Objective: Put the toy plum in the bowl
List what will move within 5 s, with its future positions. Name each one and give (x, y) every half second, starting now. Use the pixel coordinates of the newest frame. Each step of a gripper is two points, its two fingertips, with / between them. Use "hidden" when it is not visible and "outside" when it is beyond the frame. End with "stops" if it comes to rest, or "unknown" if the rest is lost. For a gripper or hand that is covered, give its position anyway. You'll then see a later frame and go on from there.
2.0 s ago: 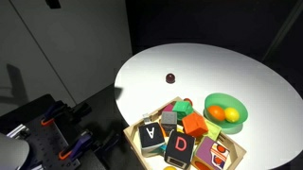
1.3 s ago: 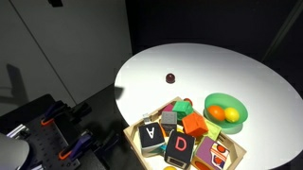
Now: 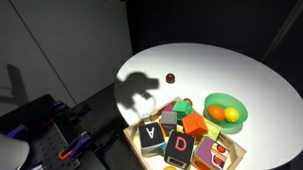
gripper: (124, 3)/(109, 1) (146, 13)/(129, 11) (147, 14)/(130, 12) (147, 15)/(130, 13) (154, 14)/(137, 11) (166, 21)/(148, 18) (175, 37)/(159, 32) (179, 49)/(164, 43) (180, 59)/(165, 53) (182, 65)/(168, 59) (182, 65)/(168, 59)

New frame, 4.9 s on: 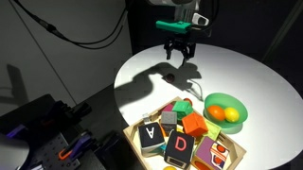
gripper: (183, 66)/(169, 60) (182, 64)/(168, 58) (182, 64)/(168, 58) (180, 66)/(166, 60) (179, 68)/(165, 63) (180, 71)/(166, 67) (180, 73)/(166, 69) (182, 74)/(168, 71) (182, 74)/(168, 71) (180, 75)/(167, 72) (179, 77)/(166, 73)

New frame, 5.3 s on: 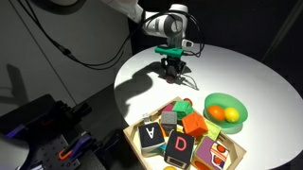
dark purple toy plum: (170, 78) (171, 76) (173, 69) (173, 67) (173, 68) (177, 68) (185, 68) (195, 71) (205, 76) (212, 83) (214, 88)
gripper: (176, 79)/(167, 76) (176, 77)/(168, 75) (179, 70)/(171, 68) (179, 69)/(171, 67) (179, 68)/(170, 66) (183, 70)/(174, 67) (191, 71)/(182, 66) (200, 75)/(193, 68) (210, 80)/(204, 73) (218, 87)/(213, 79) (221, 89)/(215, 79)

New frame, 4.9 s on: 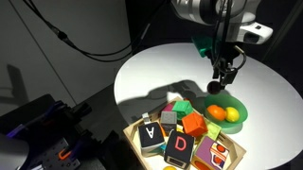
dark purple toy plum: (214, 87) (216, 92) (219, 97) (221, 101) stops
gripper: (220, 89)/(215, 80) (219, 87)/(212, 74) (208, 75)/(198, 65) (191, 68)/(179, 60) (182, 63)/(169, 56) (174, 51)/(160, 46) (168, 41)/(154, 38) (169, 36)/(154, 33) (164, 33)/(149, 30) (156, 29)/(142, 26) (148, 22)/(133, 20)

